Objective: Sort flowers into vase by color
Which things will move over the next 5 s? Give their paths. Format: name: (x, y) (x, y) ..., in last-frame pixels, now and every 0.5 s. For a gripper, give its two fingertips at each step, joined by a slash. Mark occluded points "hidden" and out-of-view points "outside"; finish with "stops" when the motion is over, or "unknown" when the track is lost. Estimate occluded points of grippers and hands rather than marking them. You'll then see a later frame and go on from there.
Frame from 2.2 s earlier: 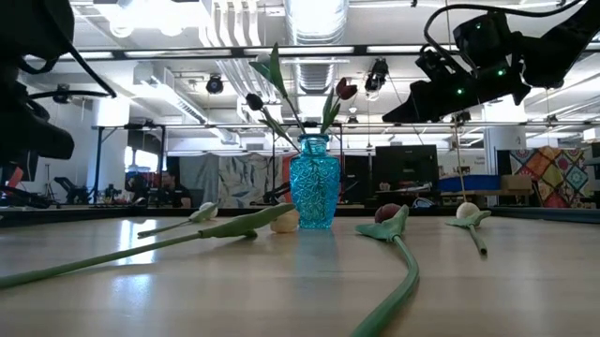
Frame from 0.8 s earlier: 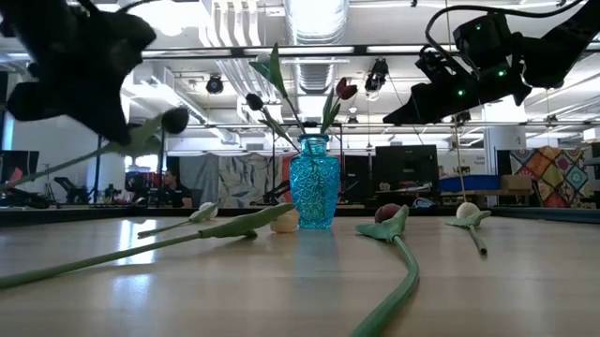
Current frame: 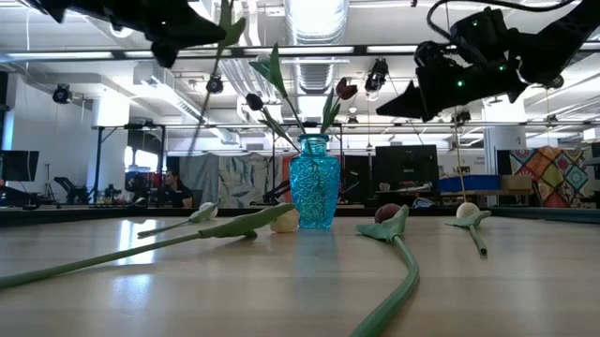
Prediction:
dark purple tulip: (217, 58) (246, 56) (272, 58) (280, 59) (288, 61) (298, 49) (318, 43) (314, 53) (306, 67) (304, 78) (309, 95)
white tulip: (294, 115) (294, 115) (294, 115) (294, 115) (294, 115) (294, 115) (313, 119) (311, 120) (303, 120) stops
robot's left gripper: (226, 35)/(226, 35) (254, 19)/(254, 19) (271, 7)/(271, 7) (285, 14)/(285, 14) (287, 18)/(287, 18) (293, 41)/(291, 34) (272, 54)/(269, 45) (259, 57)/(256, 49) (259, 60)/(256, 52) stops
robot's right gripper: (375, 109)/(375, 109) (358, 55)/(357, 61) outside/(331, 17) outside/(286, 18) outside/(271, 9) outside outside (304, 3)/(304, 3) (299, 35)/(299, 35) (297, 38)/(298, 38) (300, 57)/(301, 58)

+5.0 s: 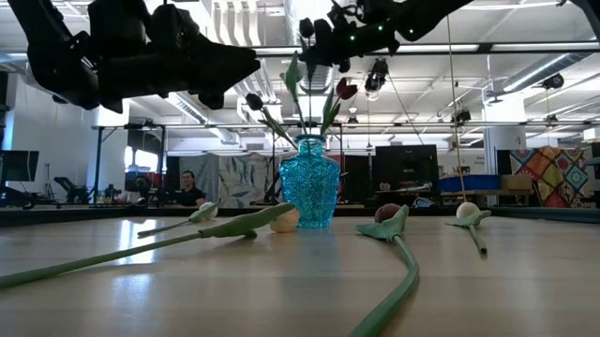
dark purple tulip: (309, 95) (309, 103) (309, 110) (311, 122) (316, 130) stops
robot's left gripper: (259, 64)/(256, 56) (259, 67)/(257, 60) (260, 70)/(258, 63) (260, 71)/(258, 63) (260, 71)/(258, 63) (260, 71)/(258, 63) (257, 87)/(256, 81) (241, 103)/(239, 97) (235, 113)/(234, 108) stops
robot's right gripper: (300, 57)/(301, 58) (300, 79)/(300, 79) (297, 79)/(302, 83) (304, 72)/(310, 76) (307, 90)/(318, 95) (299, 54)/(311, 60) (312, 31)/(313, 31) (364, 55)/(365, 56) (387, 147)/(389, 148) (373, 195)/(393, 201) (362, 215)/(394, 224)

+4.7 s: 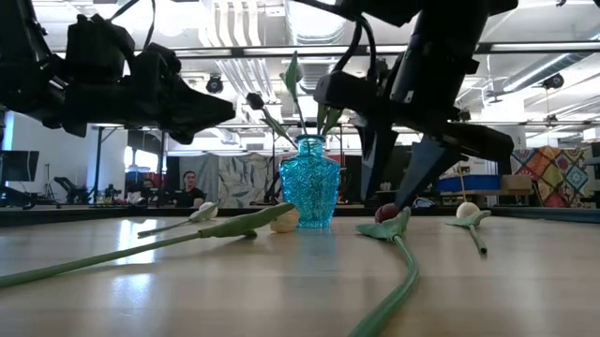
dark red tulip: (396, 245) (397, 246) (419, 226) (433, 156) (392, 79) (348, 59) (326, 60) (306, 67) (300, 92) (300, 114) (298, 142)
robot's left gripper: (235, 114)/(233, 109) (235, 110)/(233, 105) (235, 111)/(233, 105) (228, 124)/(226, 118) (228, 109)/(226, 102) (239, 93)/(239, 88) (242, 88)/(242, 88) (242, 89)/(242, 89) (242, 94)/(242, 94) stops
robot's right gripper: (367, 196)/(395, 205) (360, 220)/(392, 229) (372, 223)/(376, 224) (349, 132)/(349, 132) (335, 31)/(335, 31) outside outside (299, 5)/(300, 5) (292, 39)/(292, 39) (287, 66)/(287, 66) (286, 75)/(289, 77)

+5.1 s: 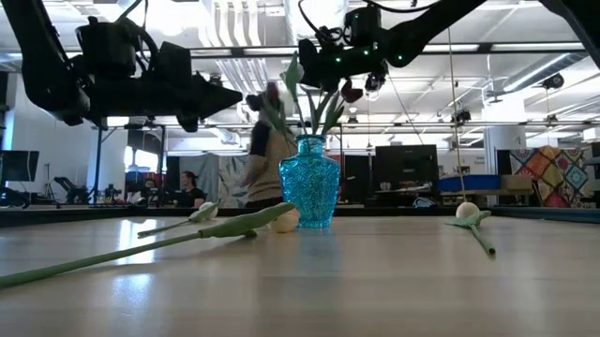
dark red tulip: (298, 146) (306, 159) (306, 159) (306, 159) (306, 159) (306, 159) (304, 158) (302, 157) (298, 144) (293, 127) (289, 111)
robot's left gripper: (243, 98)/(243, 98) (243, 101)/(243, 101) (243, 104)/(243, 104) (272, 124)/(272, 124) (293, 148)/(295, 146) (292, 151)/(300, 145) (291, 150)/(298, 145) (293, 150)/(293, 150) (292, 149)/(292, 149) (285, 119)/(285, 119) (280, 94)/(280, 94)
robot's right gripper: (286, 75)/(290, 78) (292, 55)/(297, 59) (321, 20)/(321, 20) (353, 56)/(353, 56) (363, 56)/(363, 56) stops

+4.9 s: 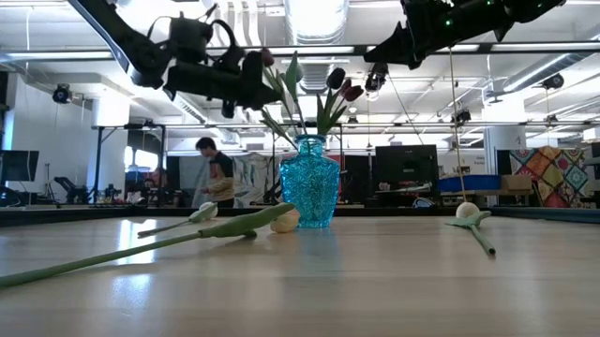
dark red tulip: (289, 114) (292, 99) (295, 93) (299, 99) (303, 106) (306, 114) (306, 122) (306, 126) stops
robot's left gripper: (280, 96)/(280, 96) (277, 84)/(277, 84) (291, 65)/(291, 65) (285, 53)/(285, 53) (294, 79)/(294, 79) (304, 101)/(304, 101) (301, 96)/(303, 95) (299, 87)/(303, 86) (275, 75)/(278, 73) (236, 90)/(238, 87) (229, 119)/(231, 115)
robot's right gripper: (363, 57)/(363, 58) (363, 57)/(363, 57) (363, 57)/(363, 57) (363, 57)/(363, 57) (363, 57)/(363, 57) (363, 57)/(363, 57) (363, 57)/(363, 57) (363, 57)/(363, 57) (365, 55)/(365, 55) (399, 111)/(399, 112) (441, 174)/(452, 176)

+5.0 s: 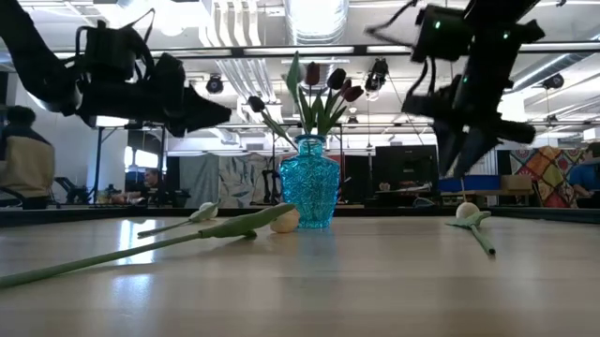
dark red tulip: (309, 128) (309, 128) (309, 128) (309, 128) (309, 128) (309, 128) (309, 128) (312, 129) (317, 129) (321, 130) (322, 130)
cream tulip: (472, 224) (473, 225) (478, 203) (378, 95) (332, 42) (320, 38) (308, 56) (303, 75) (303, 94) (295, 97) (287, 91)
robot's left gripper: (229, 119)/(231, 115) (232, 139)/(234, 135) (233, 142)/(235, 139) (234, 140)/(235, 137) (236, 138)/(237, 135) (237, 137)/(238, 134) (237, 141)/(238, 138) (236, 142)/(238, 139) (236, 145)/(237, 142) (235, 146)/(237, 142) (229, 178)/(231, 174)
robot's right gripper: (441, 174)/(452, 176) (460, 225)/(487, 226) (437, 189)/(438, 190) (336, 52)/(336, 53) outside outside (304, 11)/(304, 11) (299, 64)/(300, 64) (298, 71)/(303, 75) (303, 63)/(311, 70) (331, 45)/(336, 52)

